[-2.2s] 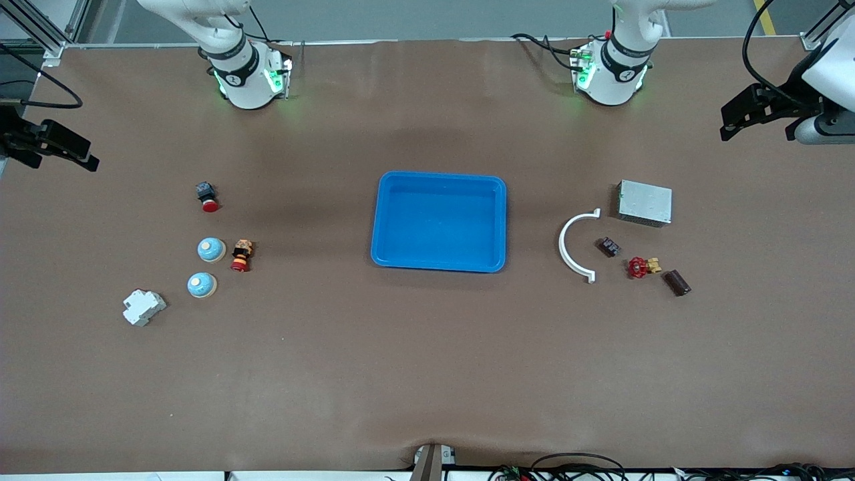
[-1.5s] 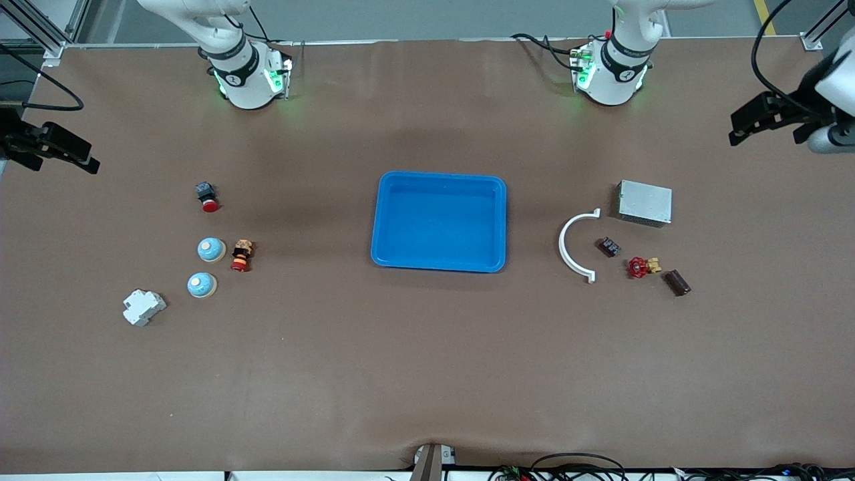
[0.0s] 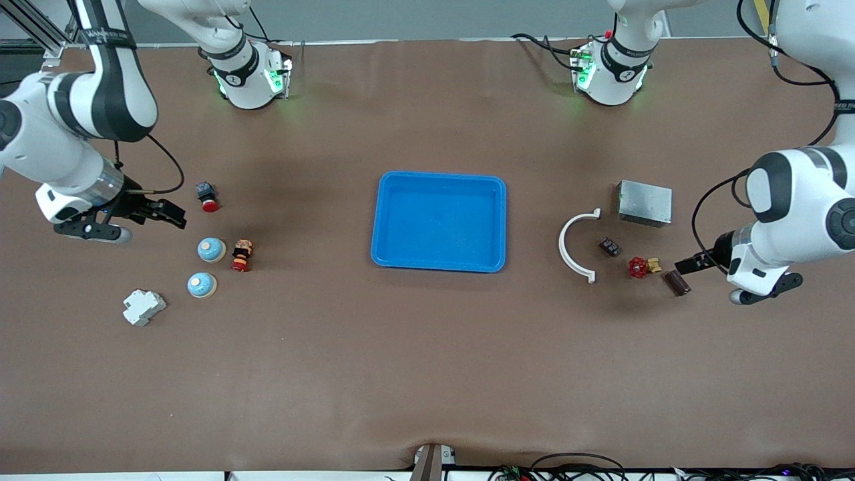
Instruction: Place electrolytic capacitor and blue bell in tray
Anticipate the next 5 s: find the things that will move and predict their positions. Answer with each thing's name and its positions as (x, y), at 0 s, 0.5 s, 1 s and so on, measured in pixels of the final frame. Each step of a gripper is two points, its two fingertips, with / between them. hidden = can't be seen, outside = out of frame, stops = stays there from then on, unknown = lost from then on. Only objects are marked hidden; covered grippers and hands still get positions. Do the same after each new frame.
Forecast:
blue bell: (211, 249) (211, 249) (211, 249) (211, 249) (211, 248) (211, 246) (211, 244) (221, 232) (239, 214) (297, 198) (352, 183)
dark brown cylindrical capacitor: (677, 282) (677, 282) (677, 282) (681, 277) (660, 262) (600, 244) (539, 226) hidden hidden hidden hidden
robot's left gripper: (680, 266)/(714, 253) (665, 284)/(695, 268) (670, 288)/(692, 274) (676, 284)/(685, 279) (683, 265)/(692, 259) (623, 250)/(632, 243) (544, 227)/(552, 218) (496, 207)/(502, 198) (472, 211)/(477, 202) (471, 216)/(478, 203) (474, 237)/(489, 205)
robot's right gripper: (144, 221)/(182, 225) (167, 237)/(201, 241) (181, 246)/(214, 250) (188, 248)/(220, 252) (194, 248)/(225, 252) (196, 248)/(226, 252) (202, 249)/(223, 251) (193, 227)/(217, 229) (231, 210)/(255, 217) (299, 186)/(322, 197) (345, 176)/(365, 189)

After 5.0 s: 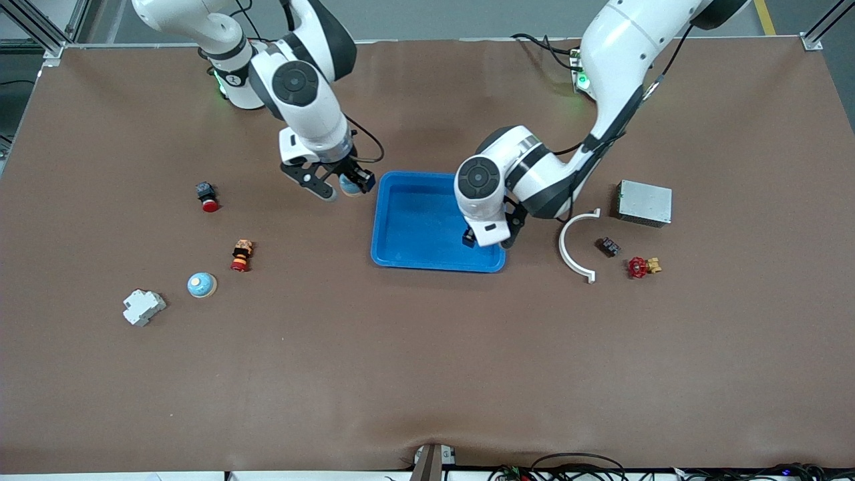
blue bell: (351, 183) (370, 188) (388, 193) (406, 198) (409, 202) (412, 206) stops
small black capacitor: (608, 247) (608, 247) (608, 247) (608, 247) (605, 251) (602, 255) (597, 259) (532, 251) (503, 247) (486, 244) (485, 243)
robot's left gripper: (473, 236)/(488, 205) (535, 258)/(554, 224) (612, 271)/(631, 238) (617, 266)/(635, 237) (604, 258)/(617, 239) (613, 259)/(620, 249) (596, 263)/(603, 252) (534, 253)/(539, 242) (491, 245)/(495, 233) (485, 243)/(489, 232) (482, 251)/(490, 232)
robot's right gripper: (342, 176)/(363, 189) (379, 179)/(398, 193) (397, 191)/(415, 204) (400, 191)/(417, 204) (401, 196)/(417, 210) (407, 202)/(423, 216) (402, 200)/(426, 220) (400, 204)/(425, 224) (353, 218)/(384, 237) (281, 246)/(316, 259) (221, 262)/(257, 270)

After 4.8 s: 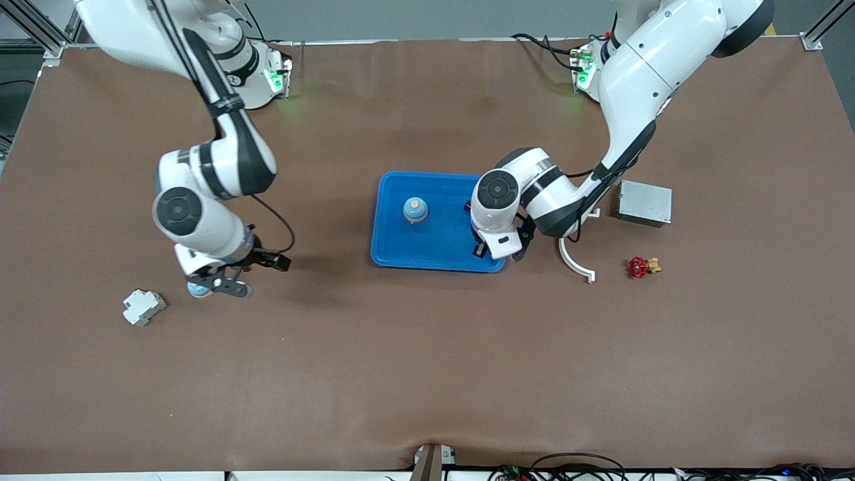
blue bell: (202, 285) (202, 285) (202, 285) (202, 285) (202, 285) (202, 285) (202, 285) (202, 286) (203, 287) (232, 280) (270, 270)
robot's left gripper: (483, 245)/(488, 234) (479, 258)/(491, 229) (496, 273)/(512, 241) (571, 287)/(598, 255) (651, 279)/(692, 254) (712, 261)/(762, 244) (724, 256)/(778, 242) (724, 252)/(779, 239) (729, 243)/(786, 230) (751, 205)/(813, 198) (751, 173)/(814, 171)
robot's right gripper: (247, 256)/(283, 266) (201, 268)/(238, 274) (166, 281)/(203, 283) (164, 281)/(200, 282) (179, 281)/(212, 282) (183, 280)/(216, 281) (186, 281)/(220, 282) (185, 284)/(219, 285) (192, 286)/(215, 287) (197, 285)/(221, 287) (235, 275)/(258, 281)

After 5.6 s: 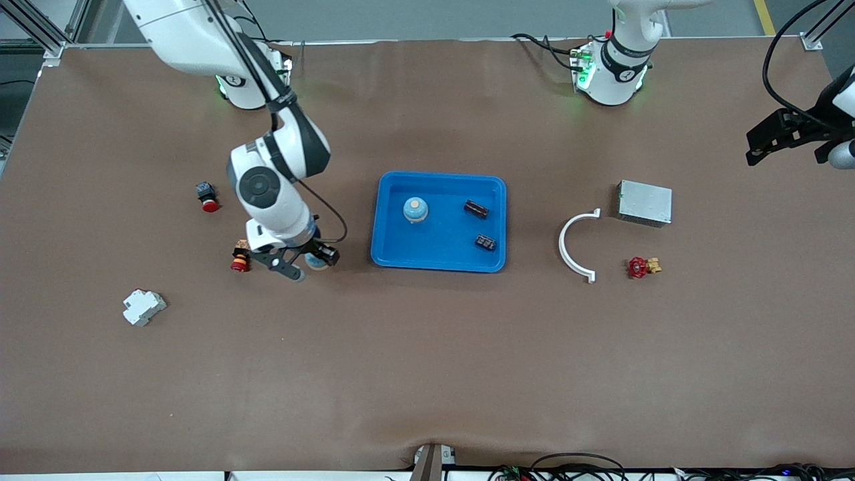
blue bell: (317, 258) (359, 240) (384, 233) (400, 235) (404, 240) stops
robot's right gripper: (309, 251)/(330, 262) (352, 230)/(372, 243) (378, 223)/(396, 237) (392, 224)/(410, 239) (398, 230)/(415, 246) (398, 233)/(415, 248) (402, 234)/(418, 249) (401, 234)/(418, 251) (397, 233)/(421, 255) (397, 232)/(421, 254) (358, 236)/(388, 257)

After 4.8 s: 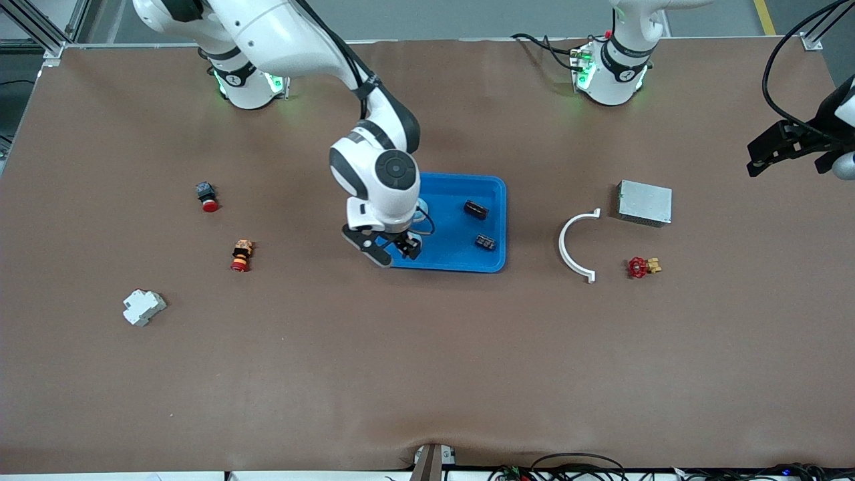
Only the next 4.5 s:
robot's right gripper: (378, 233)/(406, 254) (315, 248)/(349, 267) (258, 266)/(297, 278) (197, 266)/(241, 270) (137, 246)/(187, 245) (99, 232)/(151, 233) (71, 224)/(124, 227) (52, 202)/(104, 207) (46, 193)/(98, 197) (46, 191)/(98, 196)

